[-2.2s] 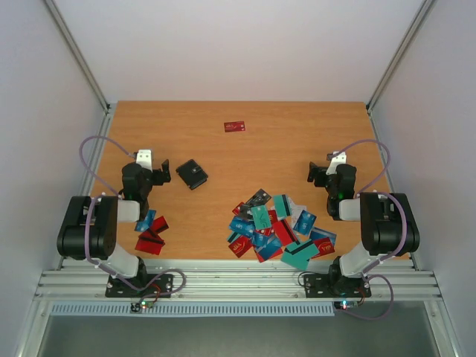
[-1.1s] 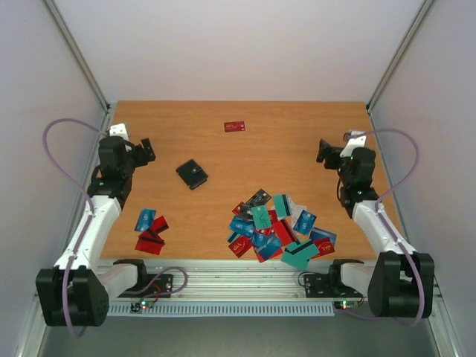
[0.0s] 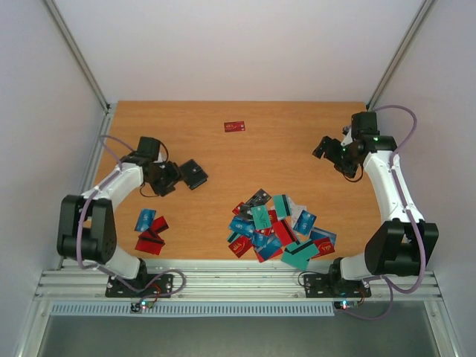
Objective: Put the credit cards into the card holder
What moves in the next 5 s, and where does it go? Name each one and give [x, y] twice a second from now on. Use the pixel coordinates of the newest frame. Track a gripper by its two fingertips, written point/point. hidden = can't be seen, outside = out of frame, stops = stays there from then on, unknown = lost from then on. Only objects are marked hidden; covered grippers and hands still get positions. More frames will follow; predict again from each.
black card holder: [192, 174] [192, 174] [194, 173] [209, 165] [226, 168] [241, 173] [245, 180] [243, 177] [241, 174] stops
robot's left gripper: [174, 188]/[185, 177] [181, 187]/[188, 180] [187, 177]/[188, 176] [202, 167]/[202, 166] [219, 168]/[219, 167] [230, 175]/[230, 174] [232, 181]/[233, 180] [229, 181]/[233, 177] [235, 171]/[235, 170] stops
robot's right gripper: [313, 154]/[336, 167] [303, 160]/[327, 171] [300, 168]/[324, 177] [270, 175]/[293, 181] [251, 172]/[267, 180] [246, 164]/[255, 172] [245, 171]/[246, 173] [243, 167]/[243, 168] [241, 163]/[241, 164] [244, 168]/[255, 172] [253, 178]/[268, 182]

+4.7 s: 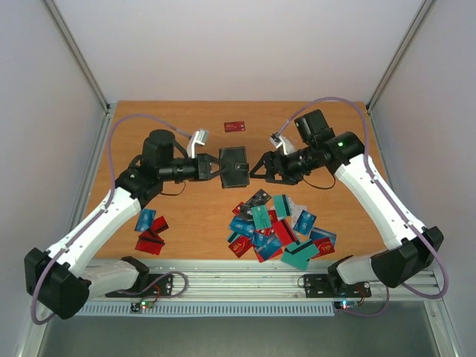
black card holder: [234, 167] [245, 177] [250, 183] [248, 185] [243, 186] [240, 184] [238, 172] [225, 167] [230, 170] [232, 171] [235, 170]
robot's left gripper: [229, 166]/[230, 166] [241, 174]/[242, 174] [247, 183]/[248, 184] [244, 183]/[245, 184] [240, 185]/[241, 185] [239, 183]/[241, 184] [231, 166]/[233, 166] [221, 166]/[222, 166] [226, 169]/[228, 169] [228, 169]/[229, 169] [230, 168]/[231, 168]
robot's right gripper: [251, 176]/[266, 180] [253, 178]/[266, 181] [254, 179]/[266, 182] [249, 185]/[260, 188] [247, 186]/[253, 187] [249, 185]/[249, 185] [268, 212]/[276, 212] [248, 189]/[265, 190] [242, 175]/[251, 176] [246, 179]/[250, 179] [243, 179]/[250, 180]

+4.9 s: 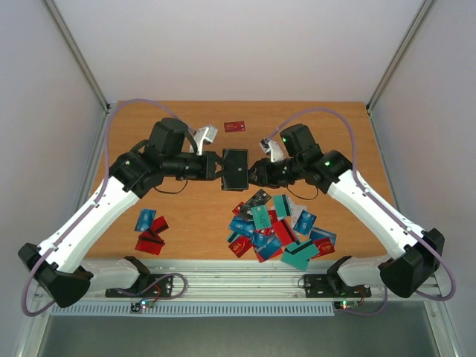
black card holder: [235, 170] [235, 170] [235, 170] [235, 170] [230, 175] [219, 184] [214, 186] [210, 187] [209, 188] [210, 190] [212, 191]
robot's left gripper: [230, 168]/[232, 168] [230, 168]/[231, 168] [229, 168]/[231, 168] [231, 168]/[232, 168] [225, 173]/[227, 173] [207, 184]/[216, 182] [192, 189]/[214, 187] [195, 189]/[216, 189] [194, 186]/[207, 187] [198, 189]/[199, 189] [201, 191]/[202, 191]
robot's right gripper: [243, 179]/[249, 180] [243, 179]/[248, 179] [244, 179]/[249, 179] [246, 179]/[248, 179] [242, 184]/[242, 184] [227, 192]/[227, 192] [218, 187]/[218, 187] [219, 190]/[219, 190] [221, 192]/[221, 192] [225, 194]/[226, 195] [229, 188]/[237, 190]

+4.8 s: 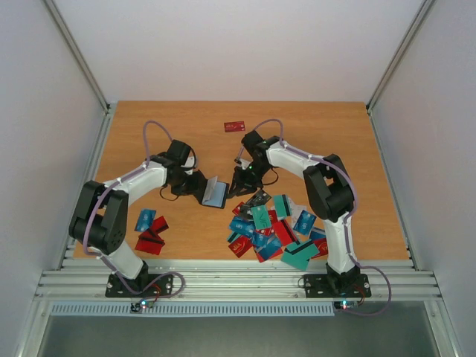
black card holder: [211, 191] [213, 192] [213, 193] [213, 194] [213, 196] [212, 200] stops
robot's left gripper: [200, 191]/[200, 191] [203, 191]/[204, 191] [204, 192]/[204, 192] [203, 193]/[203, 192] [199, 197]/[199, 197] [193, 205]/[199, 202] [182, 190]/[194, 187] [201, 198]/[209, 194] [207, 197]/[214, 195] [233, 204]/[240, 204] [284, 231]/[290, 233]
robot's right gripper: [230, 193]/[236, 194] [221, 180]/[229, 184] [220, 185]/[229, 190] [213, 185]/[223, 192] [202, 182]/[212, 189] [199, 185]/[208, 192] [199, 185]/[208, 192] [199, 182]/[208, 189] [217, 172]/[228, 178] [272, 195]/[285, 203] [298, 230]/[312, 240]

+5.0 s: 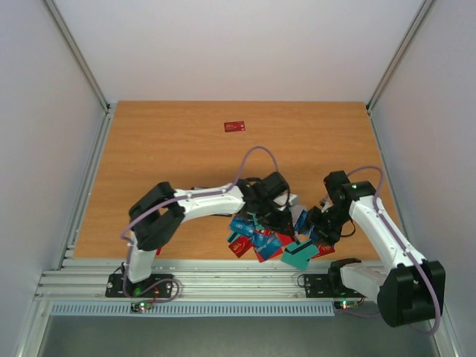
teal card with black stripe: [295, 259] [295, 259] [295, 259] [295, 259] [295, 259] [295, 259] [294, 259] [291, 258] [291, 255] [290, 249] [288, 245]
teal card with black stripe: [303, 251] [303, 251] [303, 251] [303, 251] [303, 251] [302, 251] [301, 250] [298, 249] [297, 246] [296, 241] [294, 237]
red card with black stripe: [285, 232] [285, 232] [285, 232] [285, 232] [284, 231] [283, 230] [281, 229] [280, 228] [279, 227] [278, 225] [277, 223]
robot's left gripper: [288, 233]/[293, 235] [300, 244]/[304, 245] [298, 248]/[302, 249] [297, 241]/[302, 243] [296, 235]/[300, 237] [296, 235]/[300, 237] [295, 234]/[299, 236] [293, 233]/[297, 234] stops
robot's right gripper: [299, 233]/[313, 242] [303, 249]/[316, 259] [302, 247]/[314, 256] [299, 250]/[311, 260] [294, 251]/[313, 269] [290, 252]/[306, 271] [288, 253]/[305, 270] [287, 256]/[300, 268] [292, 256]/[300, 263] [293, 253]/[299, 257] [293, 248]/[296, 250]

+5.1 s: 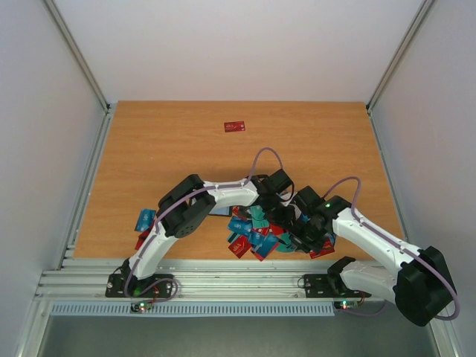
teal card with black stripe: [287, 244] [282, 236] [281, 220] [283, 193] [275, 174] [271, 170] [254, 177] [228, 182] [230, 155] [230, 140] [228, 131]
teal card with black stripe: [293, 237] [289, 228] [289, 212] [296, 182] [287, 161] [284, 157] [270, 173] [258, 188] stops
robot's left gripper: [292, 230]/[296, 230] [290, 227]/[294, 228] [286, 214]/[292, 214] [262, 190]/[276, 186] [260, 174]/[266, 169] [269, 159]/[269, 159] [253, 167]/[253, 167] [225, 174]/[225, 174] [222, 144]/[222, 144] [218, 130]/[218, 130] [219, 126]/[219, 126]
robot's right gripper: [293, 247]/[296, 249] [293, 237]/[294, 238] [298, 230]/[299, 230] [299, 198]/[299, 199] [286, 173]/[286, 174] [284, 169]/[284, 170] [283, 193]/[294, 203] [281, 188]/[292, 200] [248, 151]/[257, 162] [238, 137]/[244, 148] [231, 128]/[232, 132]

